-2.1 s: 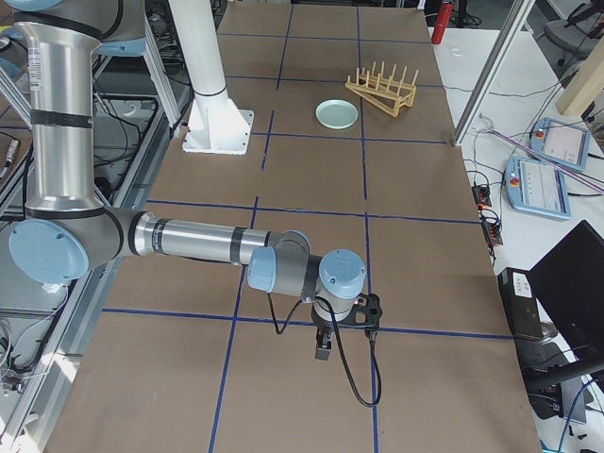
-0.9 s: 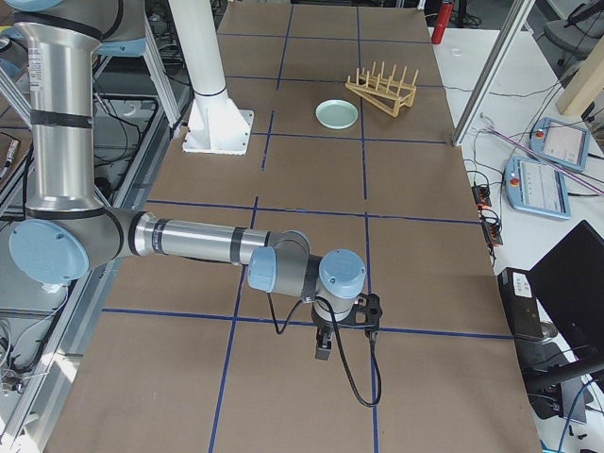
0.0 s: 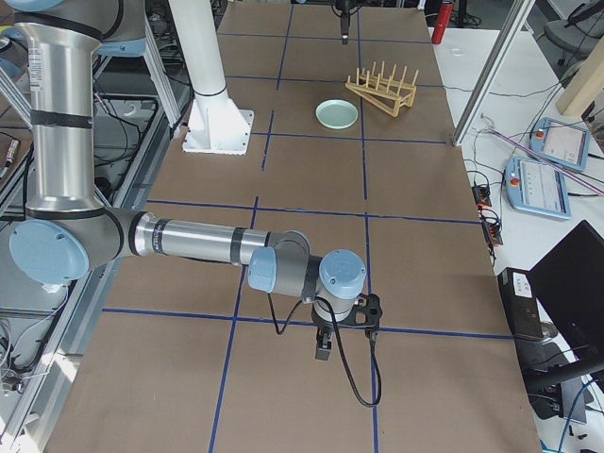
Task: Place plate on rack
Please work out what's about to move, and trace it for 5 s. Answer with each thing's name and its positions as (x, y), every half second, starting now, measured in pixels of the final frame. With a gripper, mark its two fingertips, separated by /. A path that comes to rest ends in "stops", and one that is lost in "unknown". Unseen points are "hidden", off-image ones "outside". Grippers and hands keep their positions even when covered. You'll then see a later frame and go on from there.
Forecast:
pale green plate: (337, 114) (337, 114) (337, 114) (337, 114) (337, 114) (337, 114) (337, 114) (338, 114) (336, 112) (339, 81) (350, 57)
robot's left gripper: (344, 41)/(343, 49) (337, 56)/(336, 66) (337, 82)/(335, 94) (341, 106)/(338, 120) (339, 116)/(336, 130) (338, 120)/(336, 133) (338, 123)/(336, 133) (337, 128)/(337, 130) (333, 123)/(333, 123) (331, 92)/(331, 92) (353, 57)/(353, 57)

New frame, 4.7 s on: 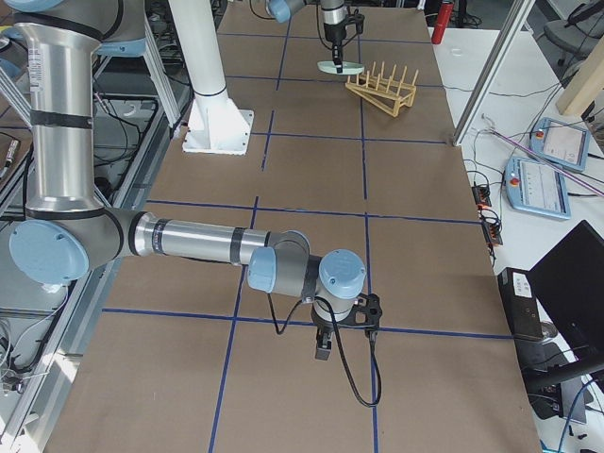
pale green plate: (341, 68) (356, 48) (373, 41) (385, 40) (394, 42) (404, 45) (410, 48) (409, 52) (408, 57) (405, 63) (403, 68)
robot's left gripper: (338, 77)/(338, 77) (363, 46)/(363, 46) (381, 35)/(381, 34) (397, 25)/(398, 24) (413, 16)/(413, 16) (417, 23)/(417, 23) (415, 34)/(415, 33) (413, 38)/(414, 37) (413, 41)/(414, 40) (411, 47)/(412, 46) (409, 53)/(410, 52)

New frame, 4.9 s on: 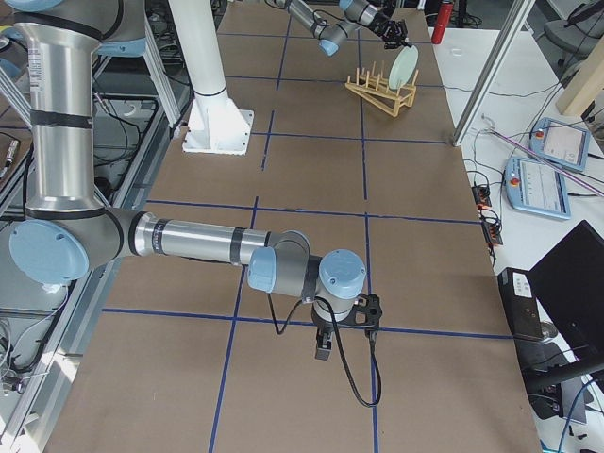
robot's left gripper: (410, 51)/(410, 51) (408, 54)/(409, 53) (402, 60)/(411, 46) (397, 54)/(406, 39) (391, 41)/(393, 36) (382, 33)/(378, 40) (382, 25)/(376, 37) (377, 6)/(371, 17) (364, 0)/(360, 10) (345, 3)/(343, 10) outside/(338, 7)

